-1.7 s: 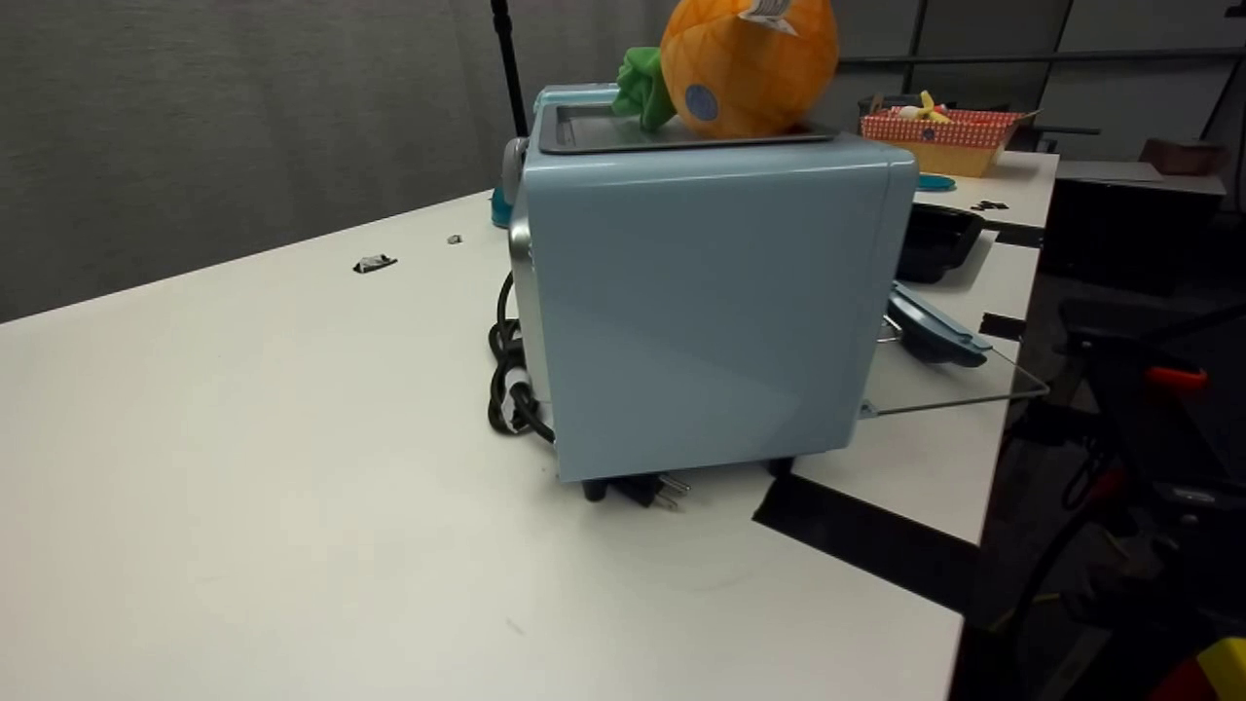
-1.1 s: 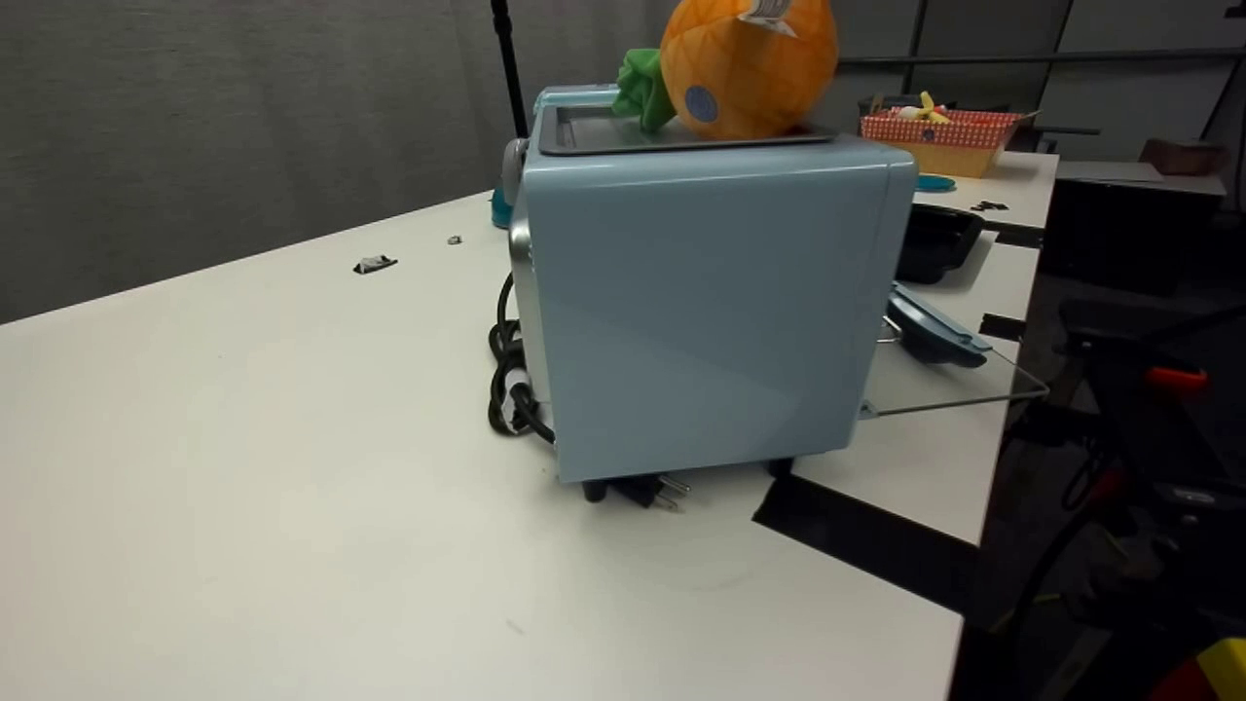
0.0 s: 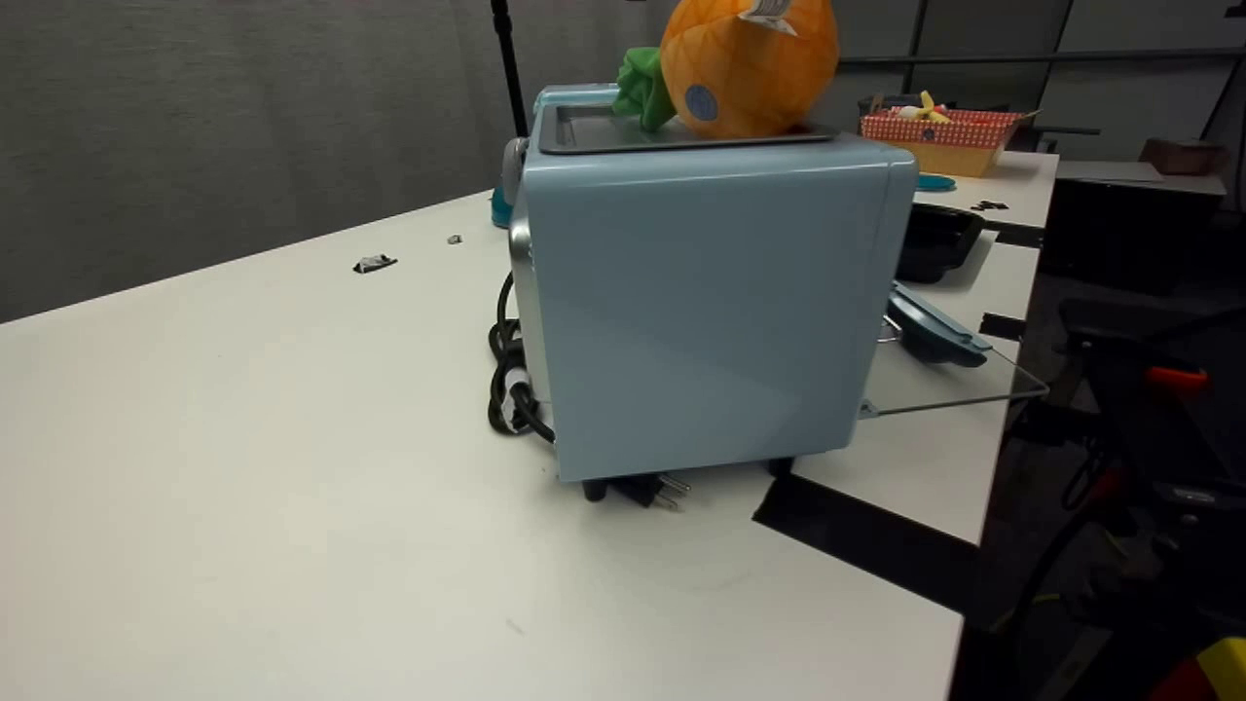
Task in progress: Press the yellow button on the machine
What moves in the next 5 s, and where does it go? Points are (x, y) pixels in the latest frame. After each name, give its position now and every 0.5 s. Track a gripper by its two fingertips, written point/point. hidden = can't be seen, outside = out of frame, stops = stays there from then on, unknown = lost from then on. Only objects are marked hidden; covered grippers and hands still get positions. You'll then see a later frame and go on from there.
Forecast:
black robot gripper: (637, 2)/(637, 0) (625, 31)/(625, 28) (618, 56)/(618, 53) (619, 70)/(619, 66) (616, 79)/(616, 75) (615, 81)/(615, 77) (615, 83)/(615, 80) (614, 86)/(614, 82) (612, 85)/(612, 81) (609, 76)/(609, 72) outside

